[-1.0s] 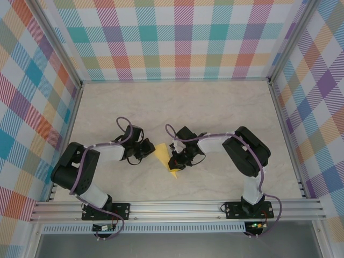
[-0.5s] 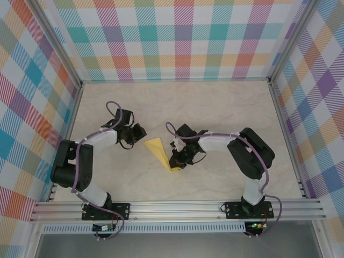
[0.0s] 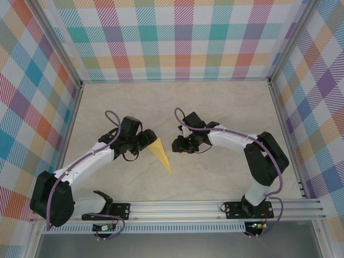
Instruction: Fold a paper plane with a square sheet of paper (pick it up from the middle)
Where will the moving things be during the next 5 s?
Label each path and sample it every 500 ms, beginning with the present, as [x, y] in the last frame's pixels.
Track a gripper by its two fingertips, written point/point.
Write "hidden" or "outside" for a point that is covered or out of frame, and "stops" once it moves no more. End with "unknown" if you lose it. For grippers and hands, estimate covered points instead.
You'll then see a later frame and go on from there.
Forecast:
yellow paper plane: [159, 152] [159, 152] [159, 153] [158, 154] [158, 155] [158, 155] [158, 155] [158, 155] [158, 155] [165, 150] [184, 141]
robot's left gripper: [143, 146]/[154, 138] [146, 155]/[157, 147] [144, 158]/[151, 154] [143, 161]/[149, 156] [143, 161]/[149, 157] [143, 161]/[149, 157] [143, 161]/[149, 157] [143, 161]/[148, 157] [143, 160]/[148, 156] [136, 150]/[142, 144] [133, 154]/[139, 149]
robot's right gripper: [173, 151]/[179, 152] [167, 152]/[173, 153] [162, 154]/[168, 155] [160, 156]/[166, 157] [158, 160]/[164, 161] [158, 161]/[164, 161] [156, 159]/[162, 158] [157, 162]/[163, 161] [159, 162]/[163, 161] [171, 152]/[171, 152] [184, 146]/[185, 146]

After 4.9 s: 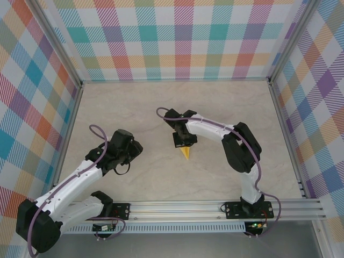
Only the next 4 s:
robot's left gripper: [133, 153]/[139, 148] [132, 156]/[139, 151] [129, 155]/[139, 148] [111, 146]/[129, 139] [90, 141]/[110, 133] [102, 132]/[121, 128] [104, 131]/[122, 127] stops
robot's right gripper: [185, 145]/[185, 145] [184, 150]/[187, 149] [183, 149]/[191, 149] [197, 128]/[216, 129] [230, 133]/[250, 135] [221, 132]/[239, 130] [232, 122]/[250, 123] [226, 125]/[244, 125] [226, 125]/[244, 125]

